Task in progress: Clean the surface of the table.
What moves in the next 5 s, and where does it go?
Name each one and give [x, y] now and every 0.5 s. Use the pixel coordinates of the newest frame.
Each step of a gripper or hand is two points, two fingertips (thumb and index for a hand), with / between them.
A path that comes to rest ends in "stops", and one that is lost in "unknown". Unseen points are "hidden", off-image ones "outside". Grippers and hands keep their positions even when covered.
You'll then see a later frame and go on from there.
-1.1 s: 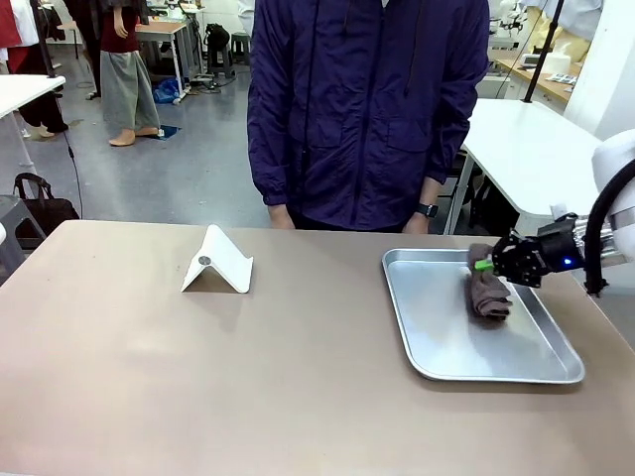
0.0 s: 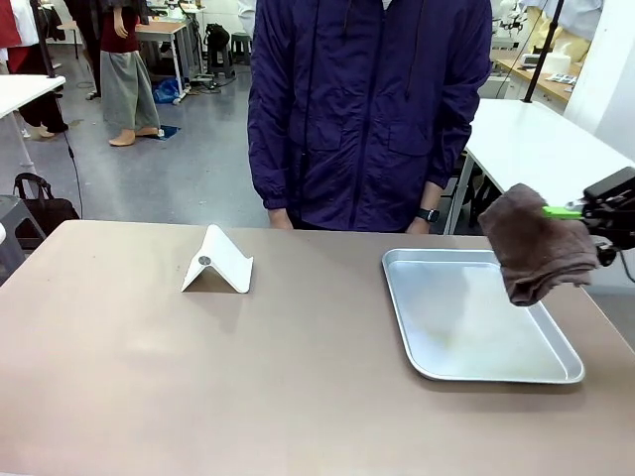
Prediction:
brown folded towel: [536, 244] [541, 245] [538, 242] [528, 237] [519, 232] [440, 219] [359, 249] [343, 286] [344, 286] [344, 285] [337, 296]
pink lint roller with black handle: [0, 238] [0, 238] [0, 237] [0, 234] [0, 232] [49, 217] [173, 221] [213, 239] [218, 243] [223, 247] [236, 250]
hand on the right: [402, 252]/[408, 267] [401, 251]/[407, 266] [400, 250]/[406, 265] [397, 249]/[403, 263] [395, 247]/[401, 262] [395, 247]/[401, 262] [393, 246]/[399, 261] [392, 245]/[398, 260] stops
robot's left gripper: outside outside outside outside outside outside [145, 183]/[137, 191] [195, 214]/[185, 219] [204, 216]/[195, 222] [205, 218]/[196, 224] [222, 221]/[213, 226]
robot's right gripper: [544, 220]/[546, 214] [553, 221]/[555, 215] [551, 222]/[552, 216] [551, 222]/[552, 216] [542, 217]/[544, 211] [435, 191]/[435, 185] [352, 236]/[350, 232] [339, 269]/[336, 266] [340, 267]/[338, 264] [339, 268]/[337, 264] [335, 283]/[333, 279]

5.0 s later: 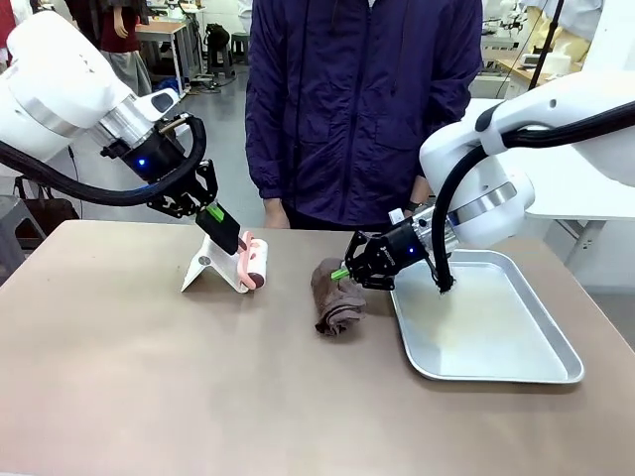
brown folded towel: [337, 296] [337, 298] [337, 298] [338, 299] [338, 299] [343, 301] [346, 303] stops
robot's left gripper: [222, 221]/[213, 226] [219, 217]/[211, 222] [215, 224]/[206, 229] [224, 216]/[191, 233] [215, 216]/[184, 232] [204, 202]/[165, 223] [191, 198]/[154, 224] [112, 216]/[94, 248] [46, 211]/[60, 257] [17, 208]/[34, 258] [21, 209]/[37, 258]
robot's right gripper: [335, 283]/[333, 279] [339, 288]/[337, 284] [340, 288]/[337, 284] [345, 293]/[334, 275] [346, 298]/[333, 277] [356, 302]/[332, 267] [378, 284]/[341, 258] [403, 267]/[361, 240] [452, 291]/[437, 247] [523, 278]/[534, 228] [520, 281]/[530, 231]

